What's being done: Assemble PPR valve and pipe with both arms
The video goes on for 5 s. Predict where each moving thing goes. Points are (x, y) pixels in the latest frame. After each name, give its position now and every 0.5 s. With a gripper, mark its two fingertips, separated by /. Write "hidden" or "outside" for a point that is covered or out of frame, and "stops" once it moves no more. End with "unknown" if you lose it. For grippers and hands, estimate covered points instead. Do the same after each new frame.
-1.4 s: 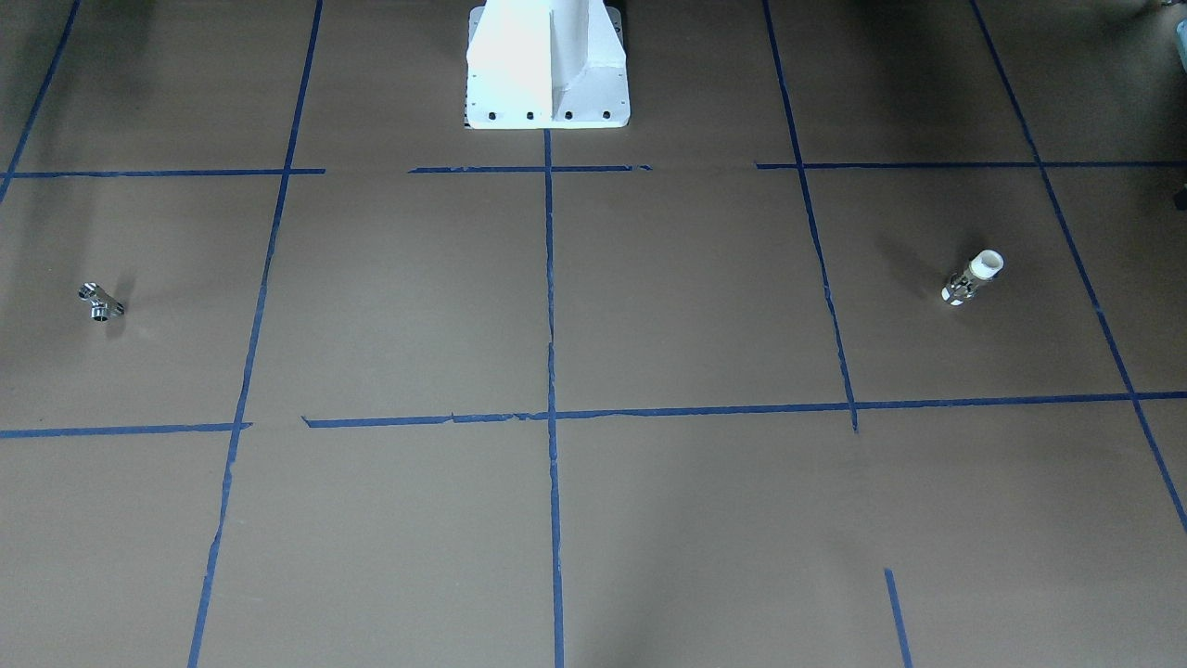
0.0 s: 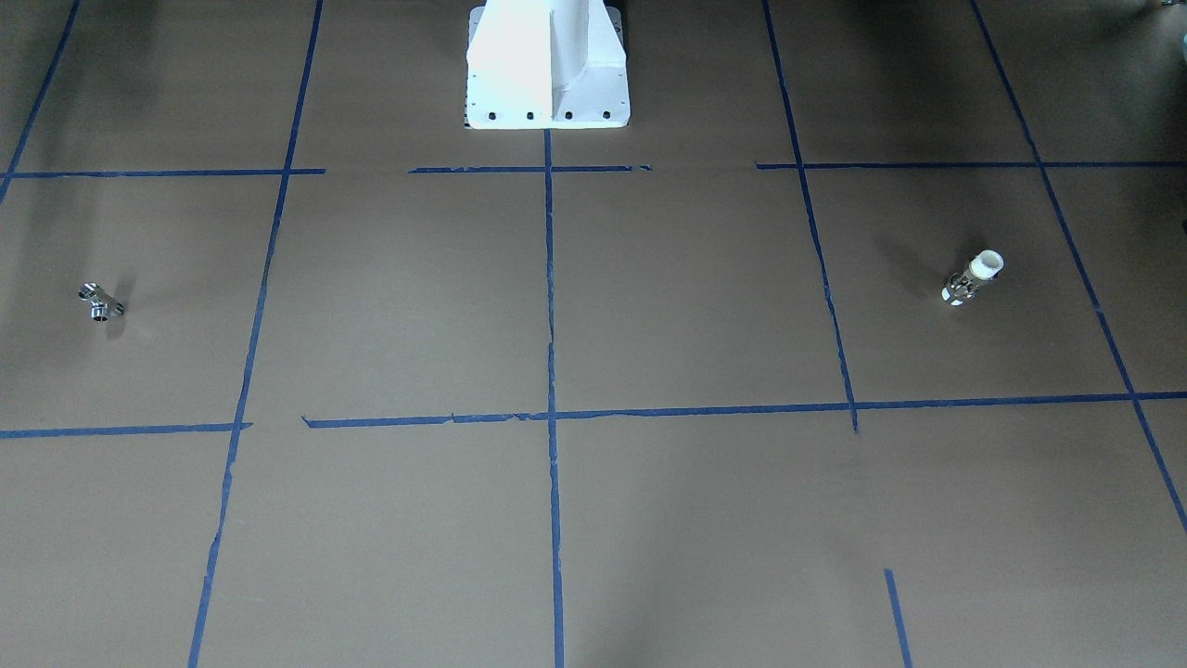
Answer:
white and metal PPR valve: (972, 276) (972, 276) (972, 276) (972, 276) (971, 276) (971, 276) (970, 276) (865, 285) (749, 294) (634, 303) (582, 307)
robot's left gripper: outside outside/(1177, 244) (1125, 255)/(1064, 252) (1041, 258)/(980, 260) (1018, 259)/(958, 260) (1013, 260)/(955, 261) (993, 264)/(970, 264) (985, 253)/(961, 255) (861, 256)/(836, 262) (650, 284)/(625, 294) (563, 304)/(537, 313)

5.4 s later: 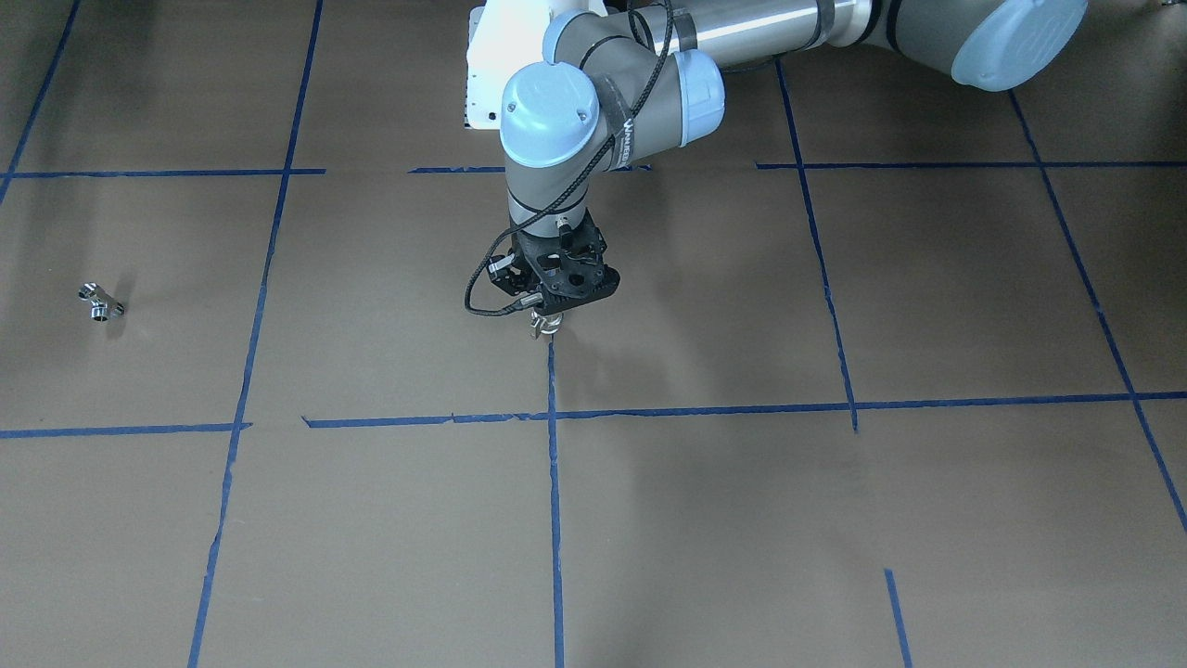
robot's left gripper: (557, 297)/(532, 305) (564, 296)/(537, 305) (583, 287)/(516, 307) (668, 263)/(598, 266) (889, 256)/(818, 242) (1179, 254)/(1106, 237) outside outside outside outside outside
robot's right gripper: outside outside outside outside outside outside (9, 254)/outside (79, 259)/(11, 276) (128, 275)/(62, 293) (139, 289)/(75, 307) (130, 295)/(89, 307)

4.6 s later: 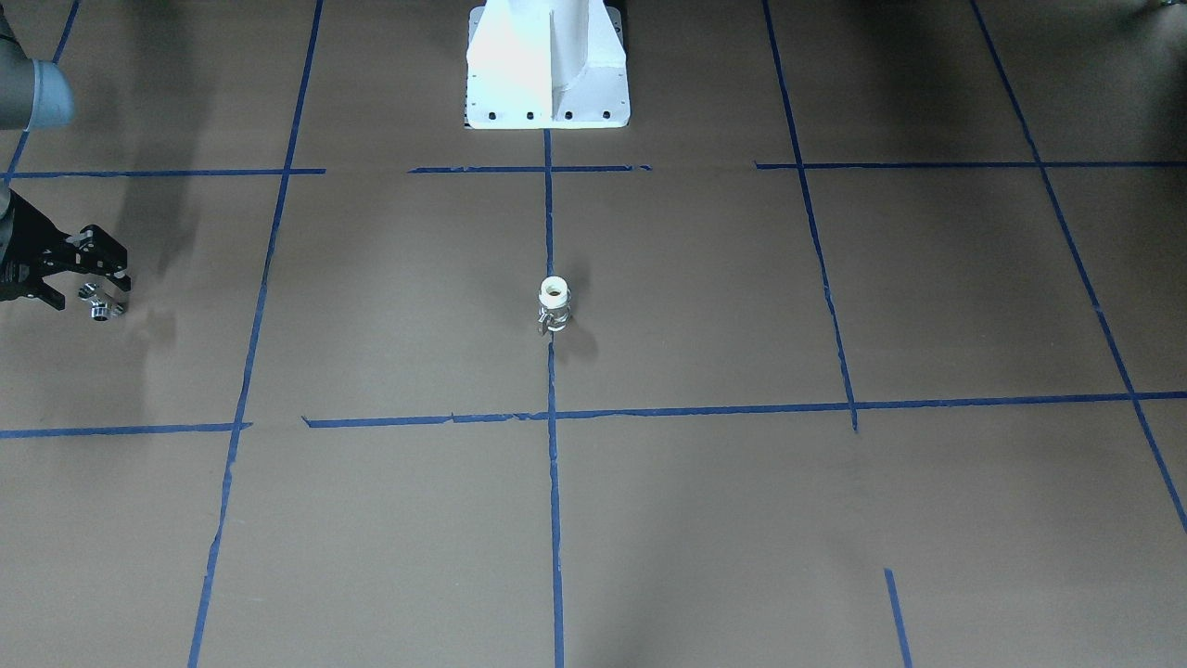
small chrome pipe fitting: (100, 302) (106, 303) (112, 304) (153, 306) (276, 313) (372, 303) (467, 292) (541, 283) (545, 281) stops
robot's right gripper: (139, 290)/(76, 308) (127, 297)/(93, 306) (127, 300)/(106, 306) (151, 305)/(130, 312) (275, 313)/(252, 319) (435, 274)/(411, 281) (534, 272)/(511, 280) (552, 274)/(529, 284) (560, 264)/(539, 274) stops

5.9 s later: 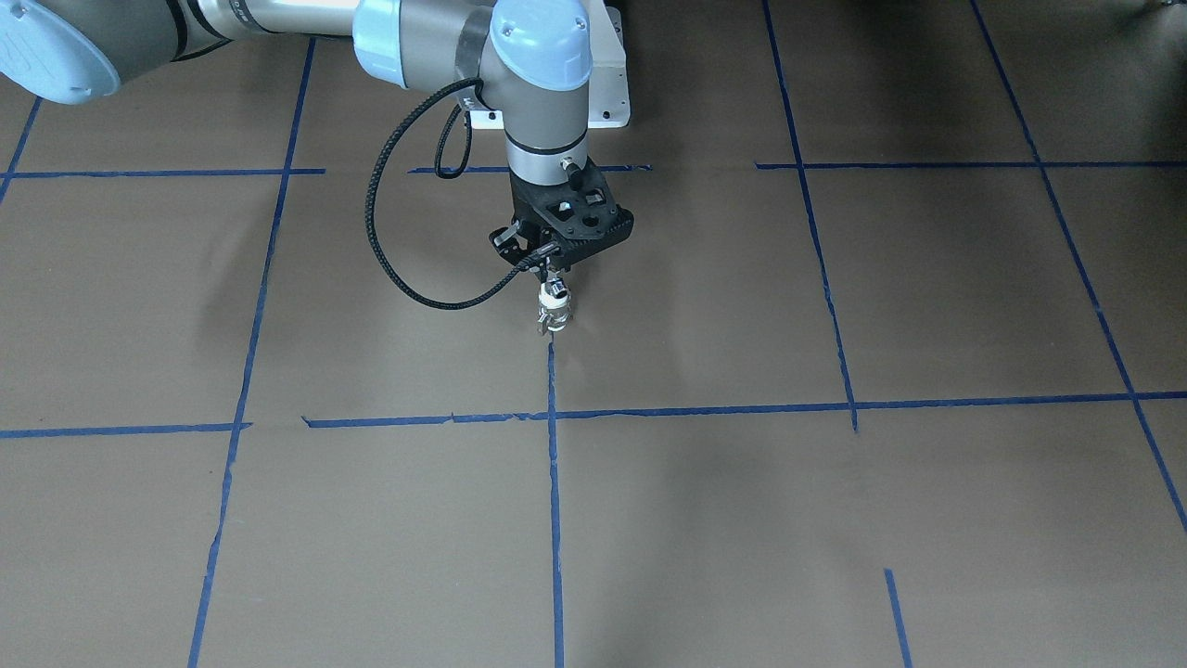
robot's right gripper: (569, 274)/(549, 283) (569, 274)/(549, 283) (569, 274)/(548, 283) (587, 262)/(532, 288) (570, 276)/(501, 307) (435, 333)/(356, 367) (203, 317)/(123, 360) outside outside outside outside

